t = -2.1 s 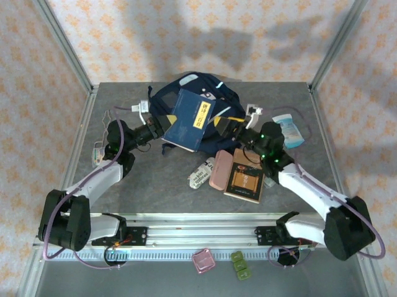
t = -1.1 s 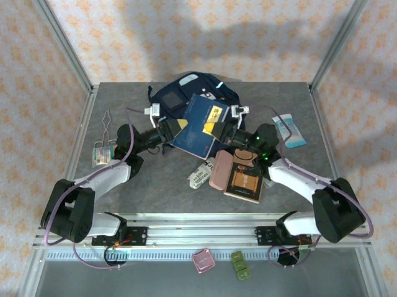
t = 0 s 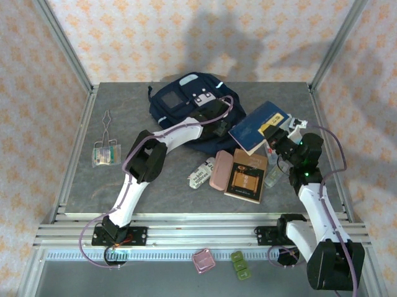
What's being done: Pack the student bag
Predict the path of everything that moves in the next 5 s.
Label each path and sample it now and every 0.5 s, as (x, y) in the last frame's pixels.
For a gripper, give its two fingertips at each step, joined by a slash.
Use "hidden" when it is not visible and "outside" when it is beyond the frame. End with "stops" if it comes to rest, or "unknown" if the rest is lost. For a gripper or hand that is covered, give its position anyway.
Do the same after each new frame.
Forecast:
blue book with yellow label: (259, 127) (259, 127) (260, 127) (250, 130) (240, 134) (208, 112) hidden hidden hidden hidden hidden
left gripper: (228, 126)/(222, 134) (228, 132)/(221, 142) (227, 137)/(223, 142) (220, 119)/(217, 123) (213, 101)/(212, 103) (212, 97)/(210, 100) (212, 97)/(210, 100) (211, 99)/(209, 101) (207, 110)/(205, 112) (215, 129)/(212, 132) (236, 157)/(228, 166)
right gripper: (261, 127)/(262, 131) (261, 127)/(262, 131) (261, 126)/(262, 130) (252, 129)/(253, 133) (243, 132)/(244, 135) (212, 111)/(213, 114) (195, 106)/(197, 110) (203, 116)/(207, 124) (218, 120)/(228, 134) (243, 151)/(249, 160) (249, 173)/(255, 182)

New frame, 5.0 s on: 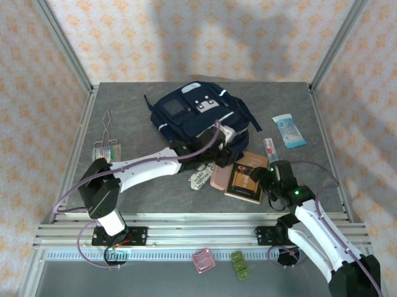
brown and black book: (246, 176) (246, 176) (246, 176) (245, 175) (240, 170) (240, 170) (239, 170) (238, 170) (234, 168) (234, 167) (225, 160)
pink pencil case: (221, 170) (221, 170) (221, 170) (220, 170) (214, 166) (214, 166) (213, 166) (212, 167) (208, 168) stops
newsprint-patterned case: (203, 174) (203, 174) (202, 174) (201, 174) (197, 175) (196, 175) (196, 175) (195, 175) (190, 175) stops
left gripper: (236, 157)/(228, 166) (240, 169)/(234, 176) (244, 180)/(240, 187) (243, 180)/(239, 187) (241, 178)/(236, 185) (240, 178)/(236, 185) (240, 178)/(235, 185) (239, 178)/(235, 185) (236, 179)/(232, 185) (236, 179)/(232, 185) (216, 151)/(218, 158)
right gripper: (249, 173)/(255, 182) (252, 176)/(258, 186) (254, 179)/(262, 191) (252, 179)/(259, 192) (243, 168)/(253, 184) (243, 167)/(253, 183) (244, 167)/(254, 183) (244, 167)/(253, 182) (245, 167)/(252, 181) (239, 176)/(247, 185) (234, 170)/(239, 176)

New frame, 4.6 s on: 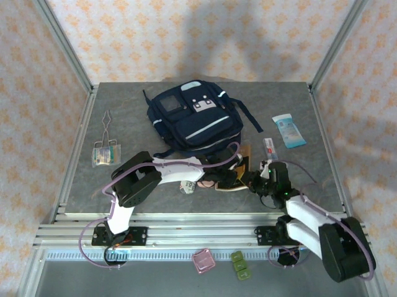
brown and black book: (234, 168) (223, 158) (211, 147) (201, 156) (198, 156) (201, 140) (202, 103) (209, 99) (213, 101) (227, 115) (251, 124)
left gripper: (236, 179)/(232, 185) (211, 144)/(214, 151) (185, 109)/(196, 116) (189, 112)/(196, 120) (194, 119)/(197, 125) (190, 114)/(190, 117) (177, 90)/(178, 93) (179, 88)/(181, 92) (182, 90)/(184, 93) (186, 99)/(189, 107) (206, 115)/(204, 122)
right gripper: (239, 177)/(246, 185) (233, 168)/(238, 173) (226, 158)/(229, 161) (218, 163)/(220, 165) (219, 153)/(222, 157) (228, 135)/(230, 141) (229, 128)/(230, 134) (220, 119)/(222, 126) (215, 106)/(218, 113) (229, 119)/(231, 122) (252, 128)/(253, 132)

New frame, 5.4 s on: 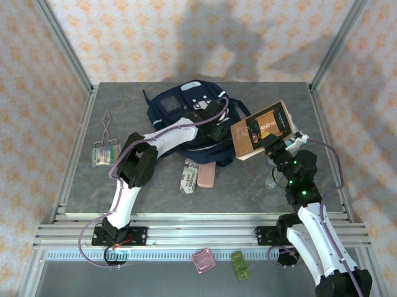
left gripper: (227, 130)/(221, 139) (228, 139)/(220, 147) (224, 139)/(218, 144) (219, 131)/(215, 134) (213, 116)/(210, 119) (208, 101)/(205, 103) (210, 98)/(208, 101) (215, 99)/(212, 101) (219, 98)/(215, 104) (202, 112)/(196, 122) (176, 134)/(170, 144)
right gripper: (262, 133)/(262, 137) (260, 135)/(261, 139) (260, 136)/(261, 140) (247, 132)/(248, 136) (225, 124)/(226, 128) (203, 116)/(205, 120) (205, 119)/(209, 124) (213, 124)/(220, 132) (213, 134)/(222, 143) (204, 145)/(213, 153) (200, 146)/(211, 154)

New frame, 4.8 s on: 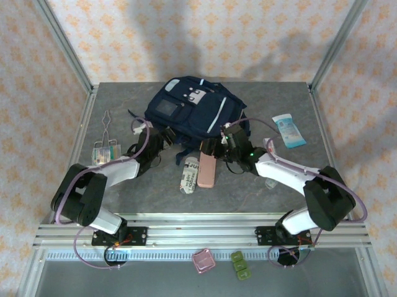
navy backpack: (197, 113) (198, 113) (200, 113) (203, 116) (204, 116) (204, 116) (201, 115) (196, 115) (192, 117) stops
left gripper: (176, 134)/(170, 144) (176, 133)/(171, 141) (174, 127)/(173, 129) (180, 120)/(179, 122) (182, 116)/(181, 119) (182, 116)/(181, 118) (175, 120)/(174, 123) (166, 115)/(165, 118) (164, 108)/(160, 119) (179, 144)/(175, 153) (180, 143)/(178, 148)
right gripper: (200, 146)/(211, 154) (199, 147)/(211, 155) (196, 151)/(207, 158) (186, 143)/(195, 152) (183, 130)/(188, 137) (190, 132)/(192, 140) (213, 142)/(215, 150) (213, 149)/(216, 157) (189, 152)/(195, 158) (187, 152)/(193, 158) (197, 150)/(202, 157)

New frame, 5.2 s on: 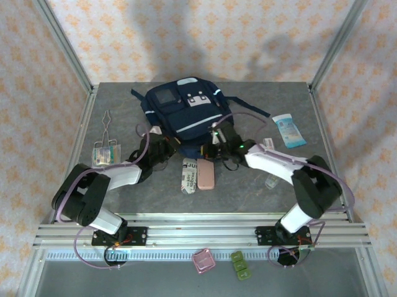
newsprint-patterned case: (189, 175) (188, 175) (187, 176) (183, 181) stops
left gripper: (181, 143)/(179, 145) (175, 136)/(173, 139) (171, 126)/(169, 128) (162, 119)/(158, 128) (174, 132)/(168, 142) (176, 139)/(170, 149) (175, 142)/(169, 151) (176, 141)/(173, 145) (175, 138)/(173, 140) stops
right gripper: (201, 150)/(206, 156) (225, 144)/(227, 149) (220, 148)/(223, 157) (208, 147)/(215, 154) (204, 146)/(213, 154) (194, 148)/(203, 155) (184, 149)/(193, 155) (183, 144)/(189, 149) (184, 143)/(188, 147) (184, 141)/(187, 145) (184, 140)/(187, 144)

